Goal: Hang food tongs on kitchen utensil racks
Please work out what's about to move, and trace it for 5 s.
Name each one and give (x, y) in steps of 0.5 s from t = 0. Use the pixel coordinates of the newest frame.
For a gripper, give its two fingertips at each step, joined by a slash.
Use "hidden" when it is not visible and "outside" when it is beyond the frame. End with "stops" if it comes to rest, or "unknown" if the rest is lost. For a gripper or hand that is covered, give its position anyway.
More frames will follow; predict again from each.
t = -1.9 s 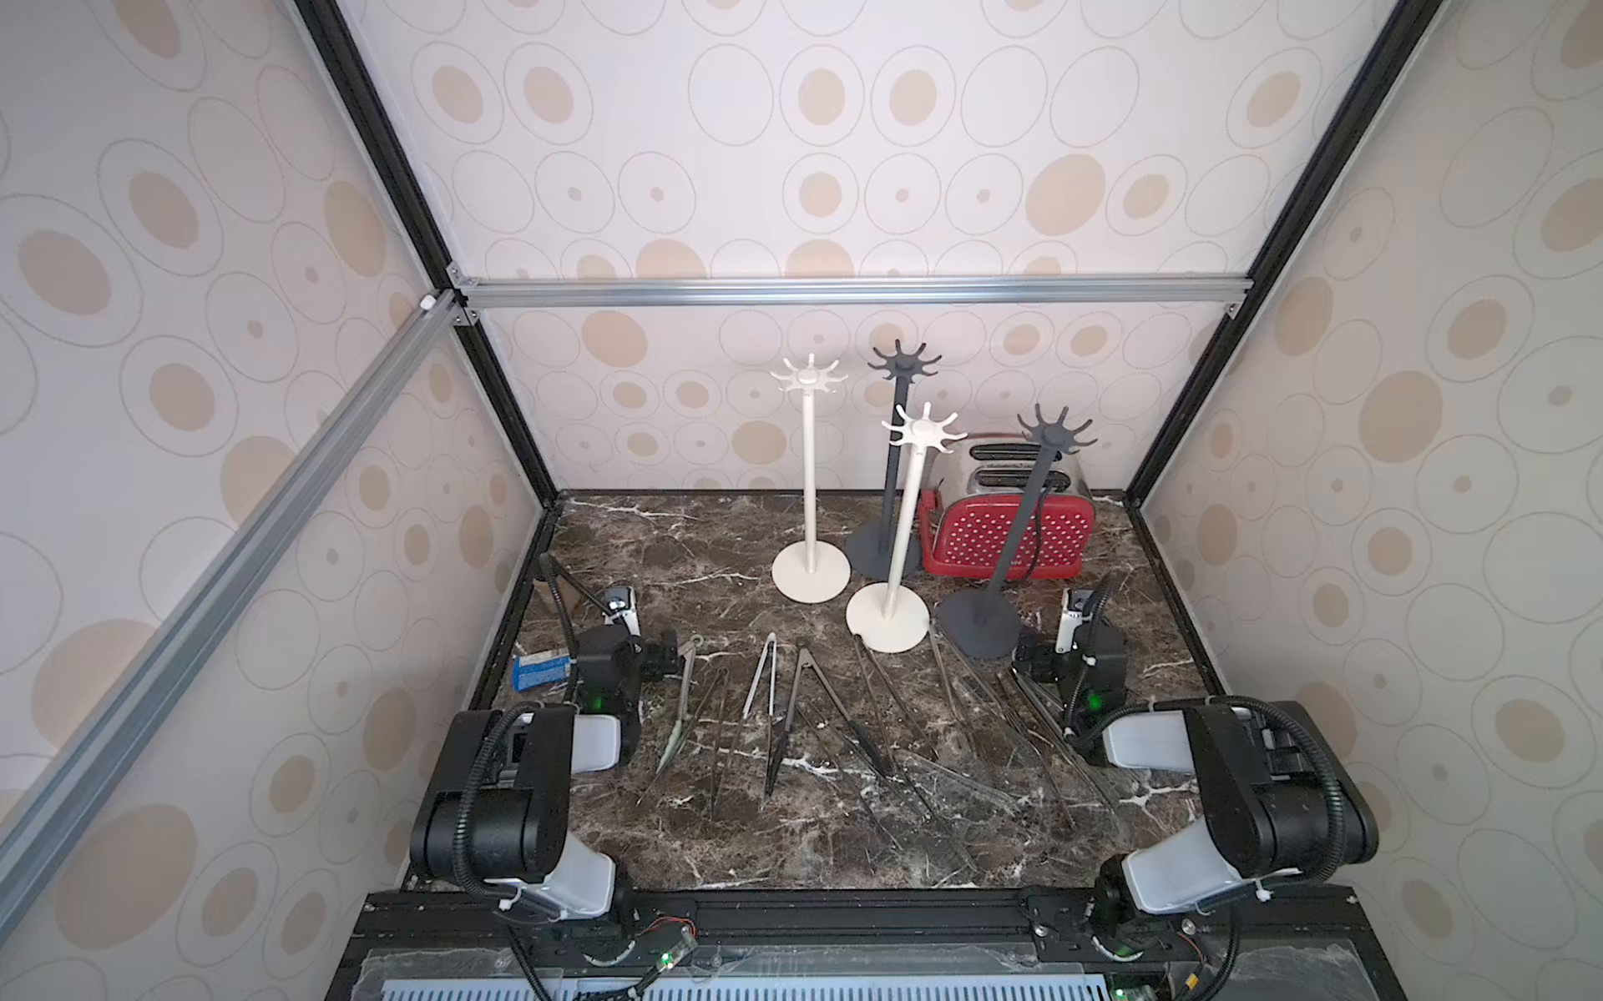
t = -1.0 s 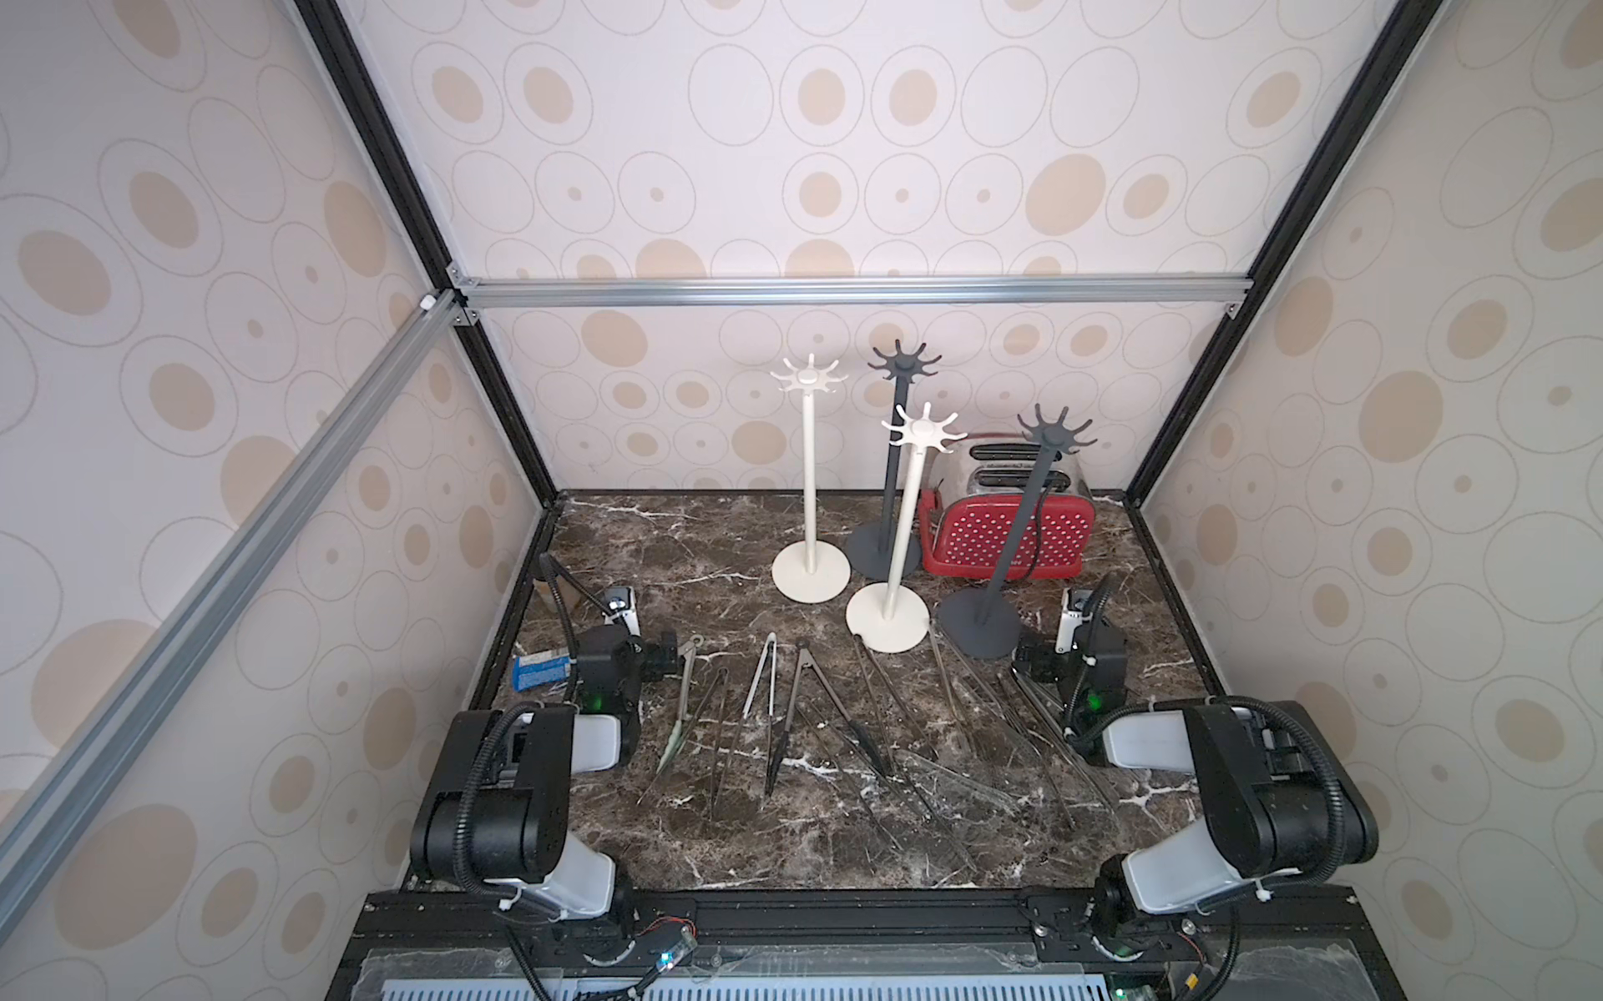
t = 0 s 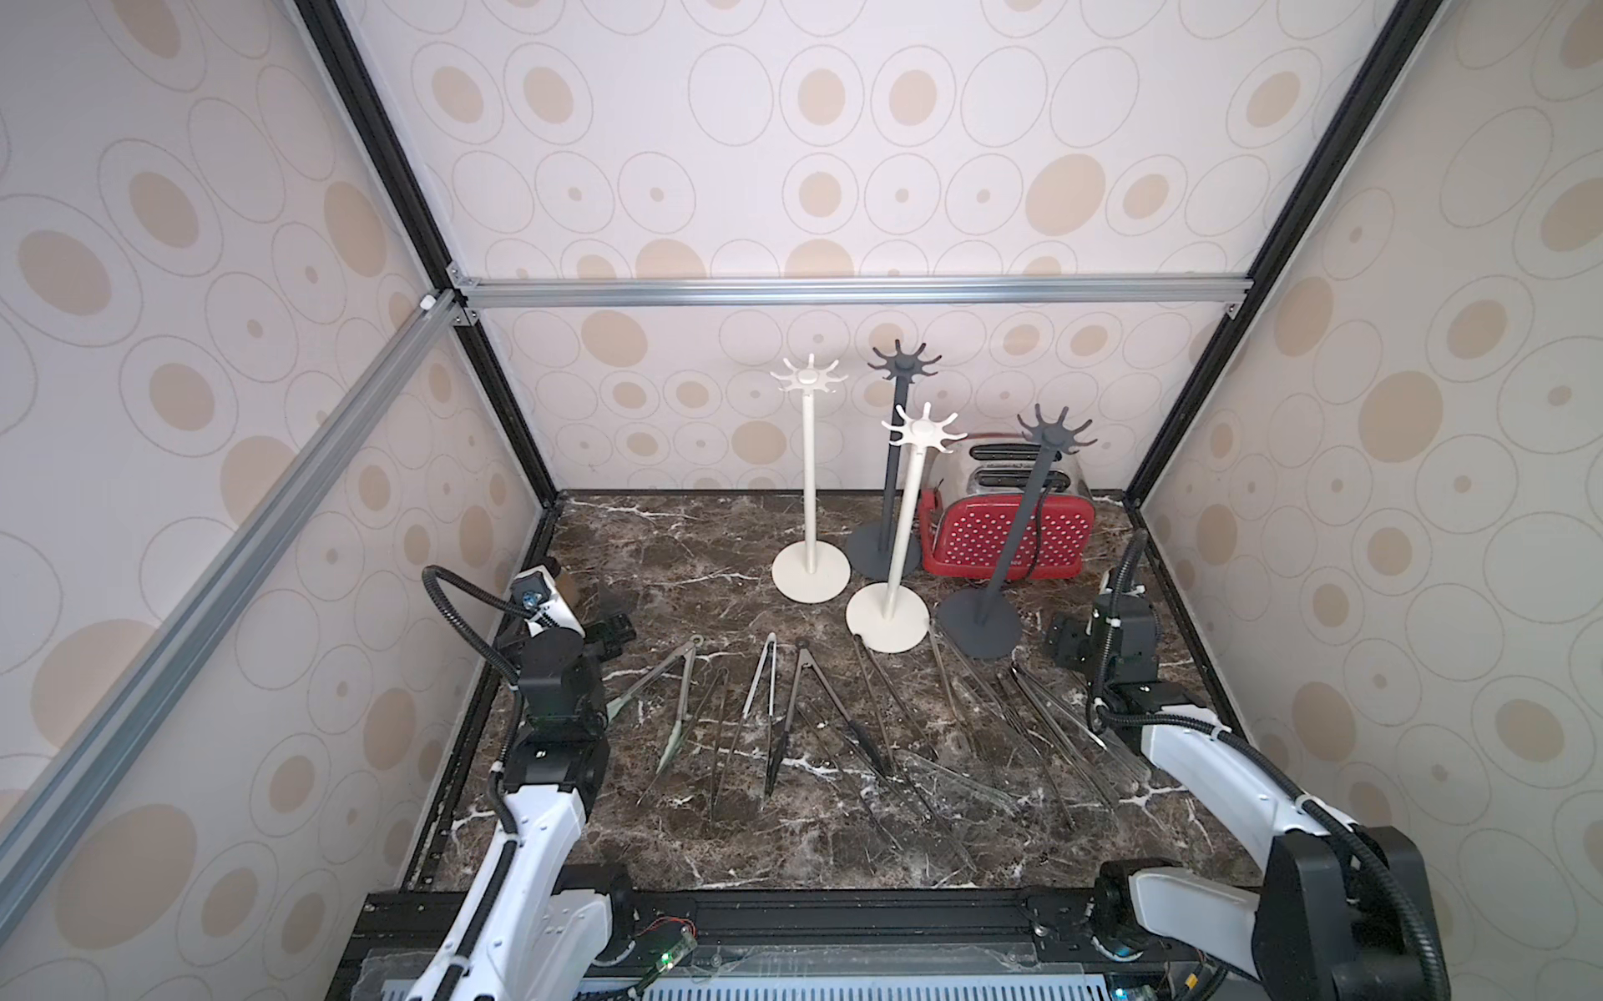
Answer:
cream utensil rack: (902, 538) (902, 538) (902, 538) (902, 538) (902, 538) (903, 537) (898, 531) (871, 525) (812, 516) (754, 508) (711, 507)
robot's left gripper: (538, 612)/(605, 585) (603, 630)/(666, 614) (639, 607)/(700, 608) (658, 590)/(716, 599) (660, 585)/(718, 595) (662, 586)/(720, 596) (658, 589)/(717, 598) (652, 589)/(712, 596) (602, 593)/(669, 583) (585, 612)/(653, 593) (587, 618)/(653, 598)
robot's right gripper: (1059, 619)/(1115, 633) (953, 676)/(1012, 664) (884, 618)/(935, 599) (879, 572)/(931, 563) (882, 540)/(929, 534) (895, 532)/(909, 530) (889, 532)/(898, 529) (883, 508)/(892, 505) (819, 508)/(828, 502) (732, 504)/(740, 499) (690, 494)/(697, 488)

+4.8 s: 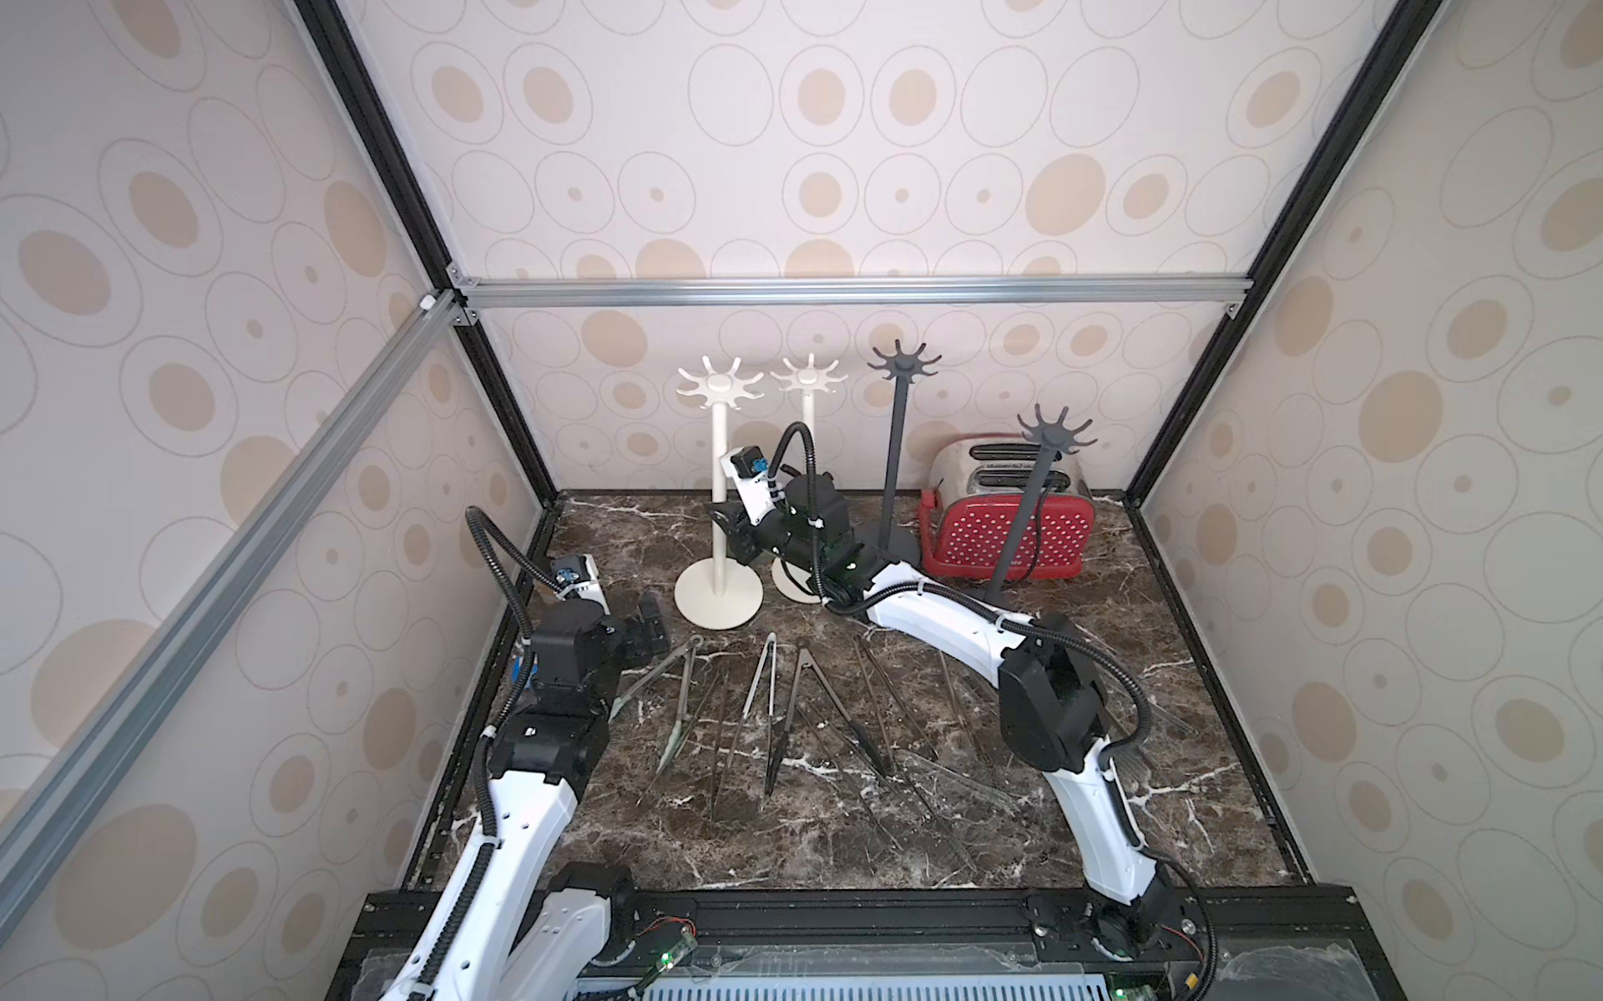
cream utensil rack: (719, 503) (700, 513) (680, 522) (670, 531) stops
robot's left gripper: (587, 616)/(654, 598) (584, 620)/(650, 599) (586, 637)/(651, 614) (583, 636)/(647, 611) (582, 643)/(646, 617) stops
robot's right gripper: (706, 503)/(713, 498) (676, 496)/(683, 490) (666, 516)/(672, 510) (655, 534)/(662, 527) stops

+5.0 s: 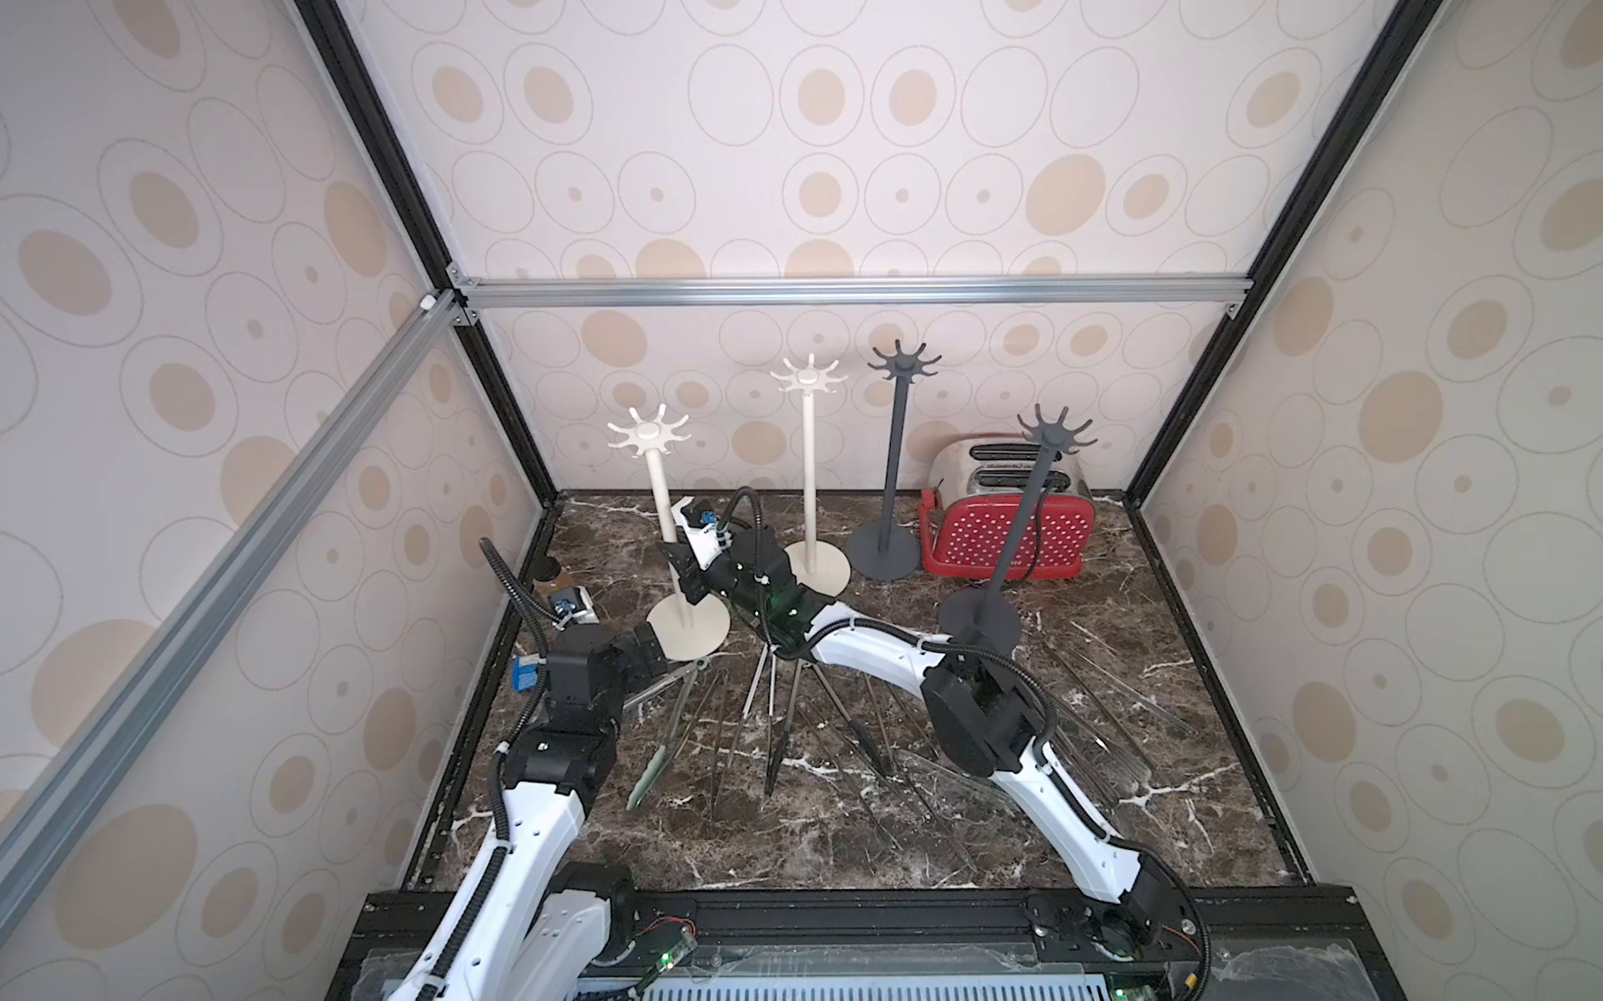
robot's left gripper: (583, 651)/(647, 625) (584, 652)/(648, 626) (585, 653)/(648, 627) (586, 660)/(649, 634) (632, 680)/(662, 667) (639, 659)/(671, 649) (642, 659)/(673, 651) (638, 677)/(670, 669) stops
robot's right gripper: (658, 545)/(665, 539) (655, 545)/(662, 539) (652, 576)/(668, 562) (666, 617)/(692, 594) (709, 623)/(737, 599) (774, 646)/(803, 625) (807, 659)/(837, 638) (820, 662)/(849, 642) (830, 663)/(861, 644) stops

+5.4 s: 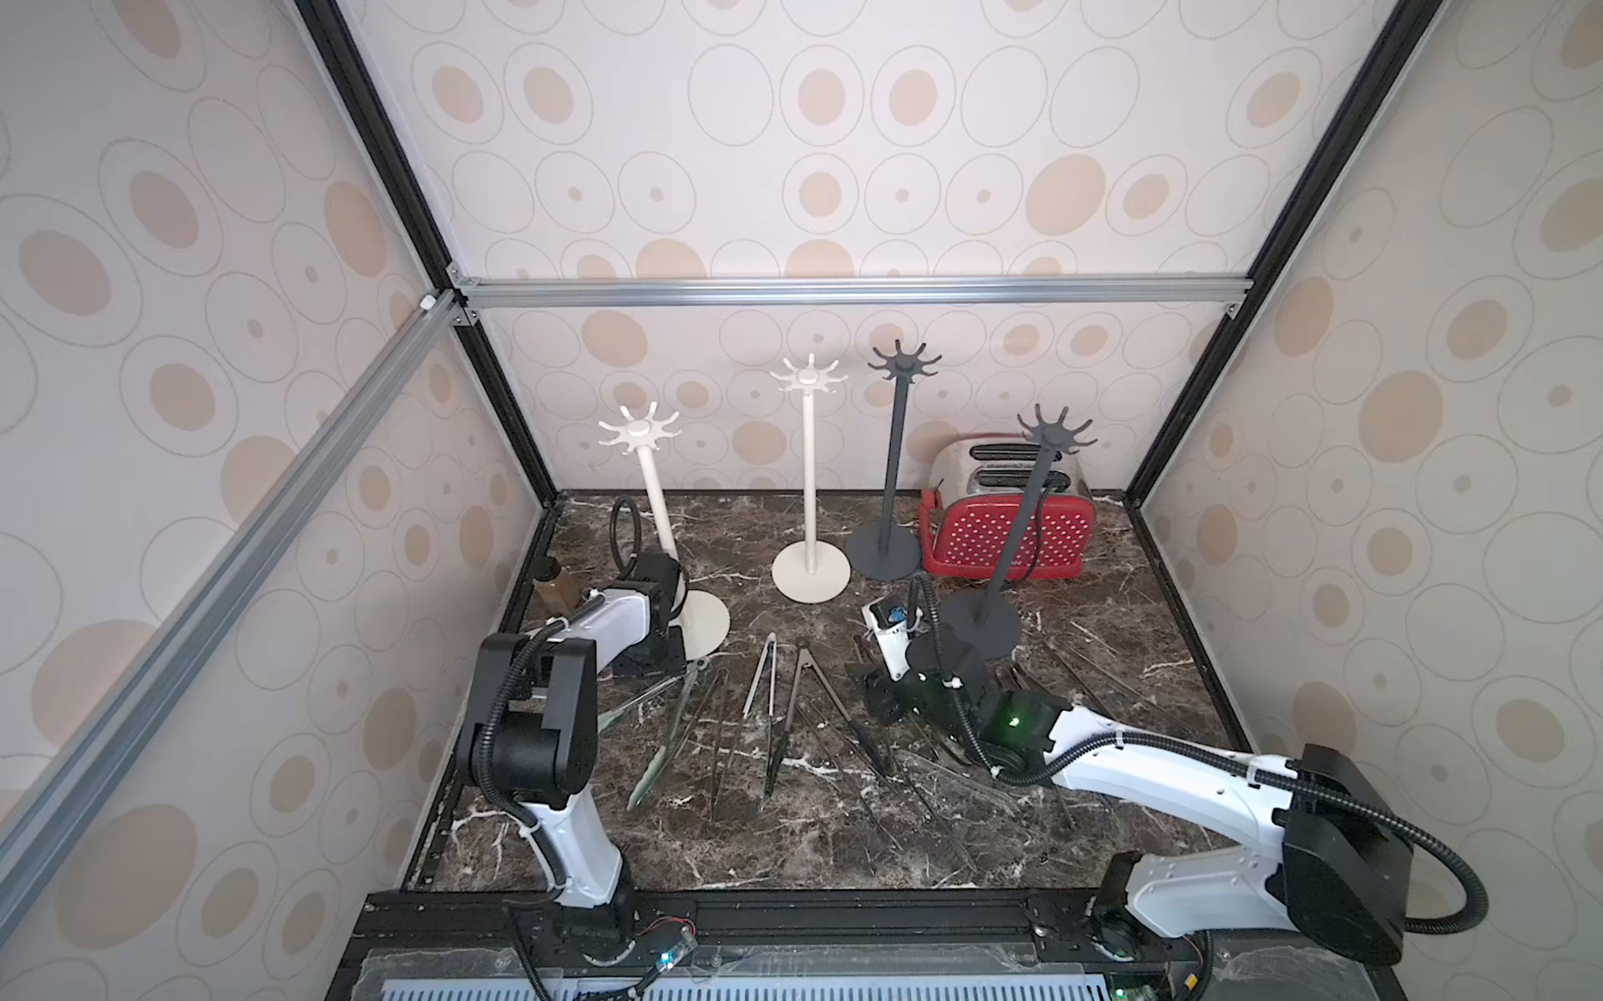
narrow steel tongs with dark tips: (882, 683) (882, 683) (882, 683) (882, 683) (882, 683) (882, 683) (881, 683) (879, 683) (872, 676) (792, 568) (733, 507)
robot's left gripper: (639, 680)/(674, 672) (648, 690)/(682, 682) (632, 682)/(672, 674) (631, 672)/(674, 660) (648, 658)/(691, 644) stops
robot's right gripper: (849, 664)/(880, 645) (851, 664)/(883, 645) (902, 646)/(937, 633) (1052, 647)/(1085, 652) (1017, 672)/(1039, 674) (869, 663)/(890, 656) (864, 687)/(878, 682) (869, 696)/(871, 696) (862, 675)/(863, 674) (781, 583)/(782, 582) (722, 521)/(723, 520)

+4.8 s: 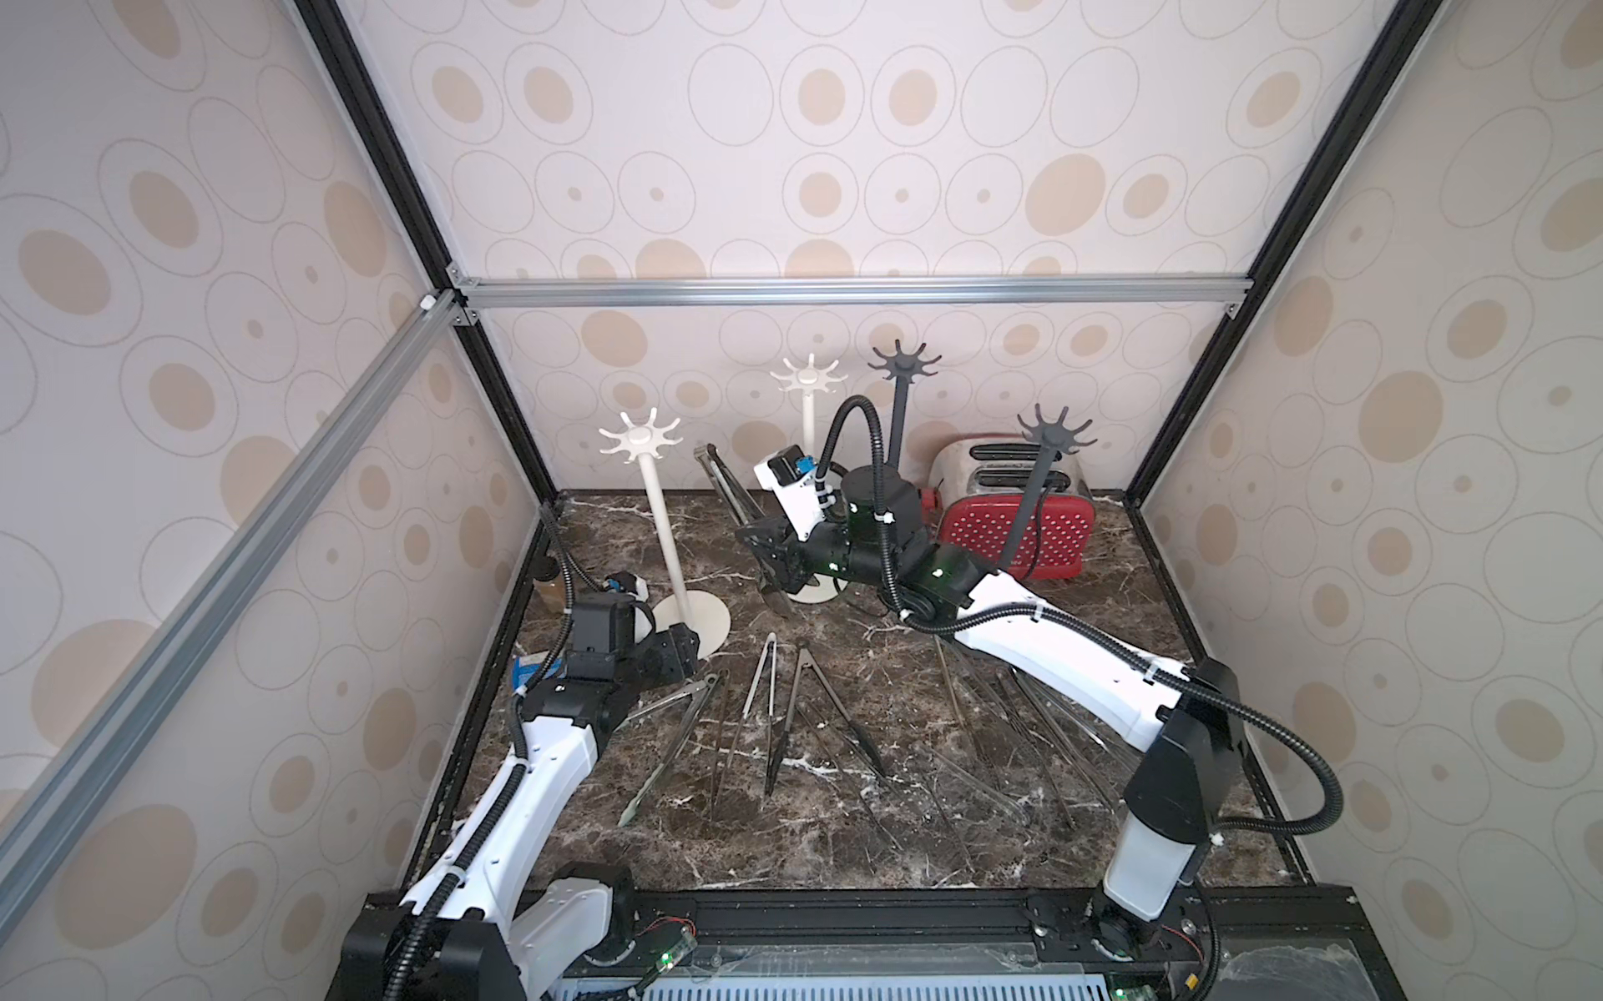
narrow steel tongs with dark tips: (741, 513) (721, 498) (711, 503) (711, 511) (719, 517) (719, 501) (720, 486) (718, 485) (712, 497) (709, 510) (709, 516)
robot's right gripper: (738, 532)/(738, 531) (711, 511)/(712, 510) (701, 511)/(702, 510) (699, 517)/(700, 516) (712, 521)/(712, 520) (706, 493)/(707, 492) (712, 490)/(713, 489) (707, 490)/(708, 490) (701, 502)/(701, 501) (698, 519)/(699, 518) (701, 521)/(701, 521)

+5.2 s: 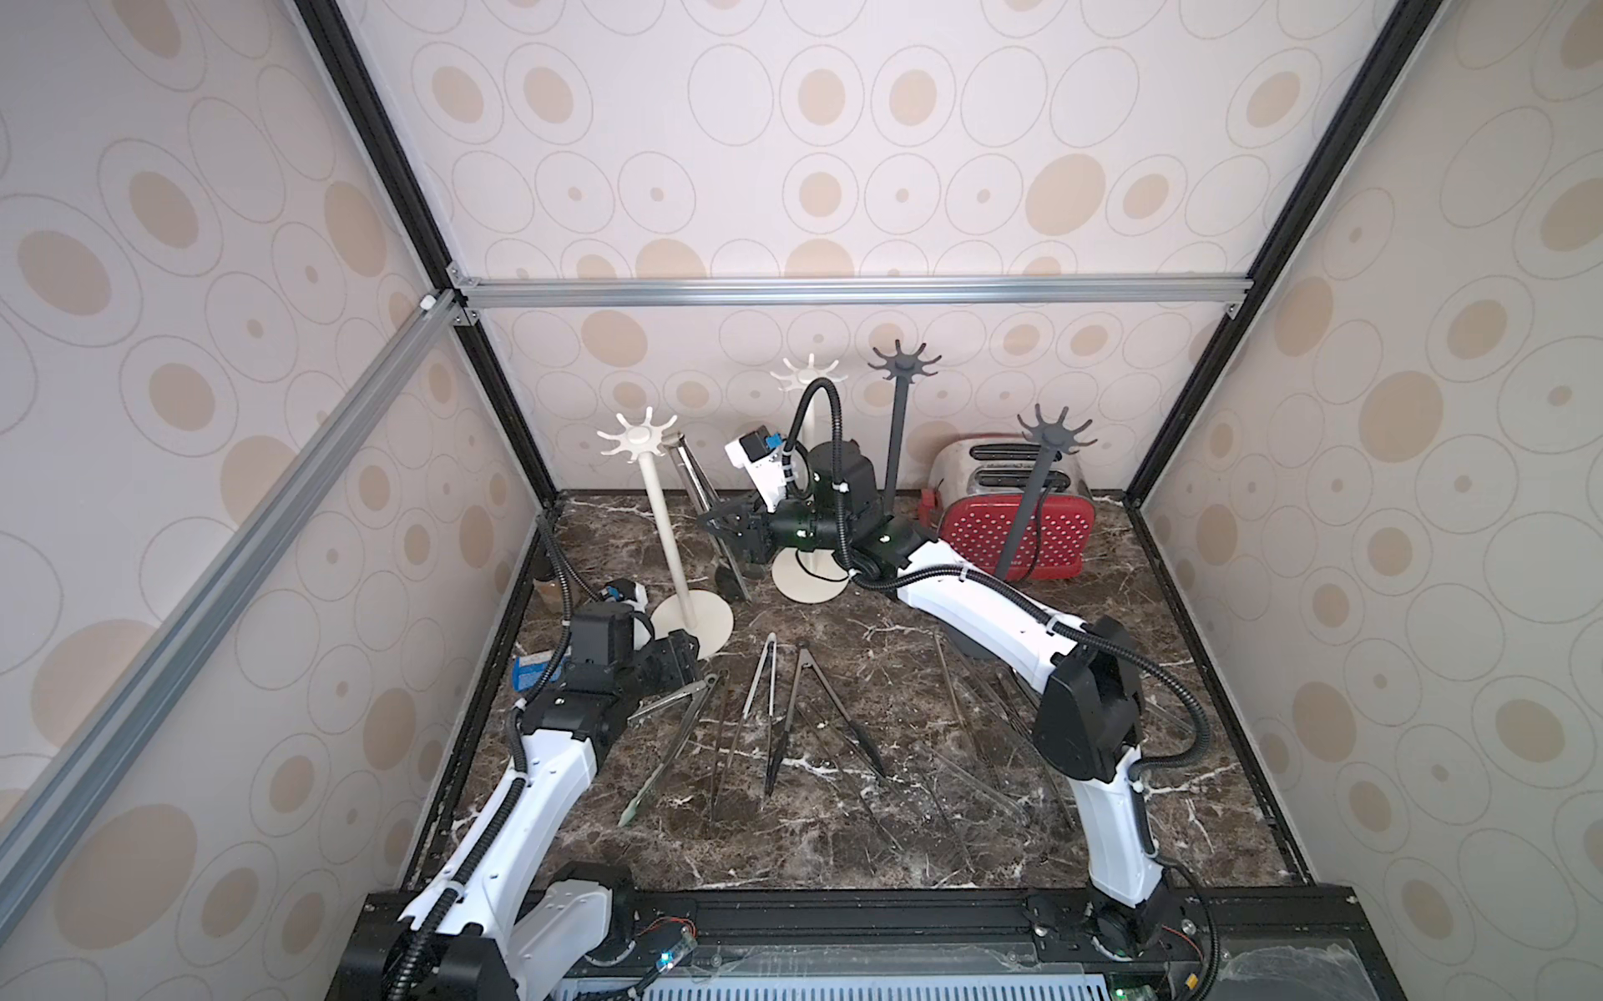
green-tipped tongs: (649, 736) (649, 736) (649, 736) (649, 736) (649, 736) (649, 736) (649, 736) (659, 738) (684, 743) (688, 723) (686, 691)
robot's left gripper: (659, 656)/(699, 643) (659, 656)/(699, 643) (658, 656)/(699, 643) (659, 660)/(700, 645) (675, 703)/(703, 691) (695, 722)/(719, 716) (691, 720)/(710, 717) (700, 722)/(709, 721) (704, 719)/(705, 719) (701, 675)/(702, 675) (671, 644)/(673, 644)
robot's right gripper: (701, 521)/(701, 520) (700, 531)/(704, 528) (699, 539)/(708, 533) (697, 546)/(715, 534) (738, 574)/(760, 559) (809, 597)/(833, 581) (832, 600)/(856, 585) (834, 600)/(858, 586) (835, 600)/(860, 586) (851, 595)/(876, 582) (875, 589)/(901, 576)

